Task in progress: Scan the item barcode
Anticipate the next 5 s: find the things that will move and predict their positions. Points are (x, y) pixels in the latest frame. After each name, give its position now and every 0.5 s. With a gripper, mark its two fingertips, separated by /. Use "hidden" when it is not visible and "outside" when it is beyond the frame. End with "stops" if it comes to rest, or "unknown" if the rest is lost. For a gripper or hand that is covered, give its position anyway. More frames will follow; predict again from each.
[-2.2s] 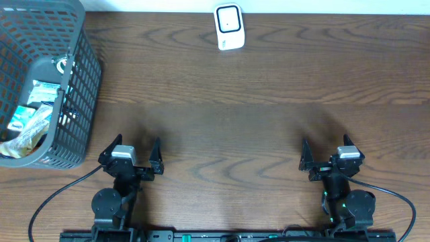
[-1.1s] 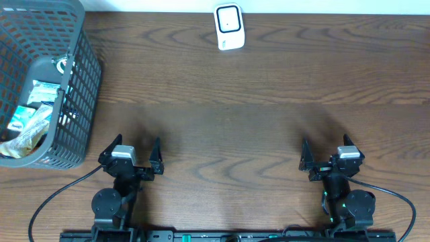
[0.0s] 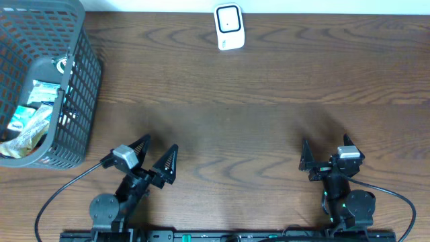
white and yellow snack bag: (34, 131) (34, 131) (34, 131) (34, 131) (34, 131) (35, 131) (37, 131) (39, 130) (41, 128) (42, 125) (45, 118)
robot's left gripper: (149, 135)/(175, 145) (130, 125)/(154, 149) (93, 51)/(136, 50) outside/(28, 27) outside/(19, 74) outside/(42, 111) outside/(39, 117) (18, 128)/(55, 126) (26, 126)/(51, 125) (38, 126)/(41, 126) (26, 110)/(27, 109)

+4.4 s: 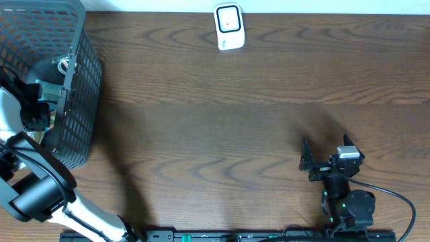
white and yellow snack bag: (42, 126) (44, 119) (47, 112) (48, 108) (49, 108) (49, 110) (50, 110) (40, 104) (24, 94) (85, 63) (177, 66)
robot's left gripper: (36, 126)/(43, 126) (36, 120)/(38, 119) outside outside (5, 93)/(38, 73) (38, 104)/(67, 88) (39, 122)/(61, 112) (45, 117)/(48, 116) outside (56, 18)/(59, 16) (187, 54)/(190, 53)

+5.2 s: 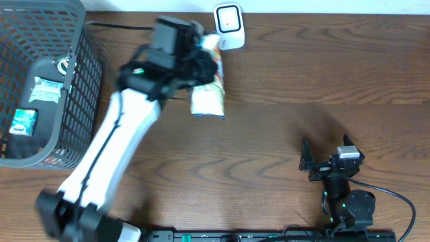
white and yellow snack bag: (208, 77) (231, 86) (254, 94) (259, 96) stops
robot's left gripper: (213, 69)/(216, 69) (225, 90)/(235, 90) (216, 69)/(238, 68) (100, 27)/(126, 17) (3, 104)/(25, 82) (20, 140)/(46, 115) (39, 155)/(61, 130) (50, 157)/(66, 139) (53, 157)/(65, 143) (51, 146)/(52, 145) outside

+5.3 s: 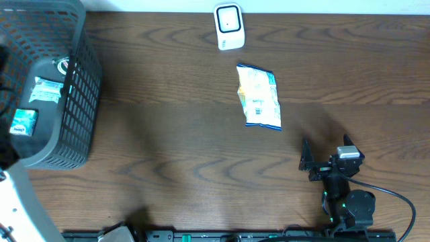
small orange pack: hidden (146, 47) (210, 75) (228, 86) (233, 89) stops
robot's left gripper: outside (168, 45)/(169, 44) (212, 77)/(219, 77) (200, 74)/(225, 74) (72, 32)/(102, 19) outside/(17, 72) (8, 111)/(36, 106) (19, 118)/(44, 116) (24, 127)/(35, 126) (18, 118)/(20, 118) (3, 38)/(4, 36)

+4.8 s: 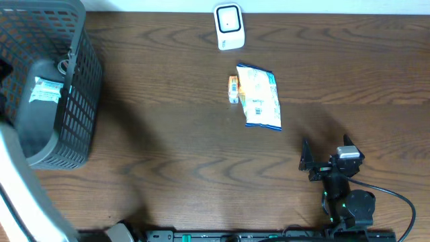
teal tissue pack: hidden (116, 30) hidden (216, 90) stops
light green wipes packet: (48, 91) hidden (48, 91) (48, 91) (48, 91) (48, 91) (48, 91) (50, 91) (50, 91) hidden (55, 19)
robot's left gripper: outside (128, 41)/(129, 41) (209, 75)/(211, 75) (206, 88)/(218, 87) (190, 62)/(206, 61) (27, 35)/(60, 15) (3, 73)/(26, 51) (38, 95)/(56, 75) (50, 97)/(58, 88) (38, 83)/(40, 81) outside

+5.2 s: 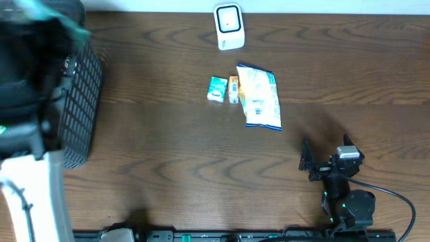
light green wipes packet: (55, 19) (188, 65) (197, 93) (197, 96) (197, 98) stops
robot's left gripper: (64, 28)/(66, 24) (188, 71)/(191, 70) (192, 82)/(204, 82) (175, 69)/(195, 69) (41, 40)/(68, 27) outside outside/(8, 56) (13, 61)/(39, 40) (57, 66)/(81, 49) (56, 73)/(82, 61) (60, 67)/(78, 59)

